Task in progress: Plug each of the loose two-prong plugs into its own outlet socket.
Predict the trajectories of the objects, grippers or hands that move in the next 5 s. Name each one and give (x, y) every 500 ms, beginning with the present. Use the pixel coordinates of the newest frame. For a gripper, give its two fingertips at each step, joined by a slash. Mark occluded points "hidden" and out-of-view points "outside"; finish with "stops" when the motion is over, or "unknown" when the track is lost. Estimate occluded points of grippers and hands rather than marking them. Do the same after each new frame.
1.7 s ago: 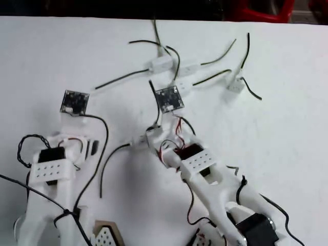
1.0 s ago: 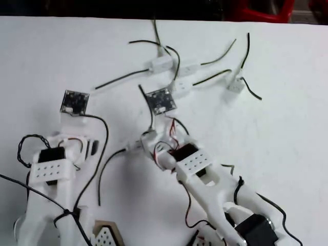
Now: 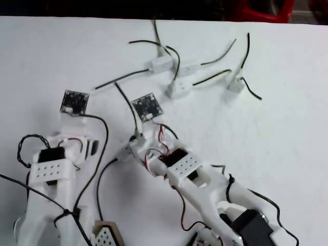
white two-prong plug with black wire: (137, 138) (142, 136) (158, 120) (177, 106) (194, 100) (204, 96) (201, 98) (181, 107) (162, 116) (151, 122) (152, 123)
white outlet socket with black wire: (129, 151) (133, 151) (135, 151) hidden hidden hidden (144, 134) stops
left gripper: (97, 143)/(95, 149) (96, 143)/(94, 149) (109, 148)/(106, 153) (126, 146)/(124, 151) (141, 138)/(139, 145) (148, 129)/(147, 136) (141, 122)/(140, 128) (123, 131)/(122, 137) (105, 140)/(104, 146) (95, 146)/(93, 152) (95, 146)/(93, 152)
right gripper: (133, 137)/(141, 135) (138, 136)/(146, 133) (154, 116)/(162, 115) (173, 100)/(182, 101) (190, 94)/(199, 97) (200, 91)/(209, 95) (196, 93)/(205, 96) (177, 103)/(186, 104) (157, 113)/(166, 112) (146, 119)/(155, 117) (148, 120)/(157, 118)

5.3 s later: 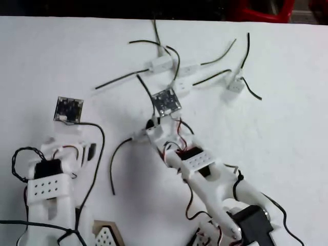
white two-prong plug with black wire: (154, 124) (153, 123) (154, 125) (152, 130) (148, 135) (144, 141) hidden hidden hidden (157, 124) (156, 125)
white outlet socket with black wire: (144, 134) (144, 135) (145, 138) (145, 140) (145, 141) (145, 142) hidden (145, 142) stops
left gripper: (95, 146)/(93, 152) (95, 146)/(93, 152) (95, 145)/(93, 151) (104, 140)/(103, 146) (120, 131)/(119, 137) (136, 122)/(135, 129) (131, 132)/(130, 139) (104, 132)/(102, 138) (97, 135)/(96, 142) stops
right gripper: (150, 120)/(158, 118) (149, 121)/(158, 119) (150, 123)/(158, 121) (148, 127)/(156, 125) (144, 132)/(153, 130) (139, 137)/(149, 134) (144, 136)/(153, 133) (149, 133)/(156, 130) (150, 130)/(158, 127) stops

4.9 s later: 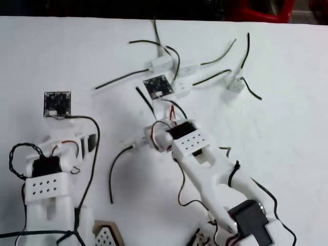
white two-prong plug with black wire: (156, 125) (157, 126) (156, 130) (155, 134) (153, 137) (150, 139) (147, 141) (145, 146) (154, 147) (157, 147) (156, 139)
white outlet socket with black wire: (145, 142) (145, 142) (145, 145) (145, 148) (145, 150) (145, 150) hidden (145, 150) stops
left gripper: (95, 136)/(95, 143) (92, 136)/(92, 142) (92, 135)/(92, 142) (92, 135)/(92, 141) (100, 131)/(100, 137) (127, 130)/(126, 136) (143, 134)/(141, 140) (133, 128)/(131, 135) (133, 134)/(130, 141) (95, 130)/(94, 136) (87, 134)/(87, 141)
right gripper: (151, 130)/(159, 127) (152, 130)/(159, 127) (151, 131)/(159, 128) (150, 133)/(158, 130) (148, 134)/(157, 132) (145, 135)/(154, 133) (142, 139)/(151, 137) (138, 144)/(148, 140) (145, 146)/(154, 142) (150, 146)/(158, 143) (151, 138)/(159, 136)

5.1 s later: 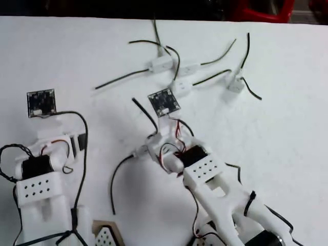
white two-prong plug with black wire: (156, 138) (156, 138) (156, 140) (157, 140) (157, 141) (160, 141) (160, 142) (151, 148) (149, 152) (147, 152) (167, 108)
white outlet socket with black wire: (145, 150) (145, 150) (145, 150) (146, 149) (147, 149) (149, 148) (150, 149) (140, 157) (139, 160) (139, 161) (155, 112)
right gripper: (151, 137)/(159, 135) (150, 137)/(158, 134) (151, 139)/(159, 136) (152, 140)/(160, 137) (152, 140)/(160, 137) (154, 140)/(163, 137) (155, 142)/(163, 139) (146, 148)/(154, 145) (144, 152)/(152, 149) (142, 153)/(150, 149) (161, 108)/(169, 106)

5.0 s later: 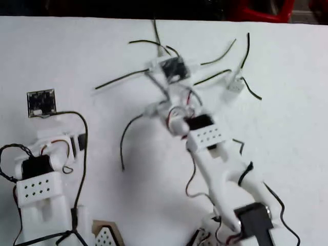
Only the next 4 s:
white two-prong plug with black wire: (169, 105) (183, 96) stops
white outlet socket with black wire: (156, 109) (176, 103) stops
left gripper: (86, 135)/(86, 141) (86, 135)/(86, 141) (83, 135)/(83, 141) (72, 134)/(75, 138) (75, 141)/(80, 142) (85, 158)/(91, 160) (87, 166)/(93, 169) stops
right gripper: (162, 105)/(171, 103) (177, 97)/(187, 94) (185, 100)/(197, 96) (196, 133)/(205, 132) (199, 148)/(205, 147) (196, 163)/(202, 162) (195, 172)/(201, 171) stops

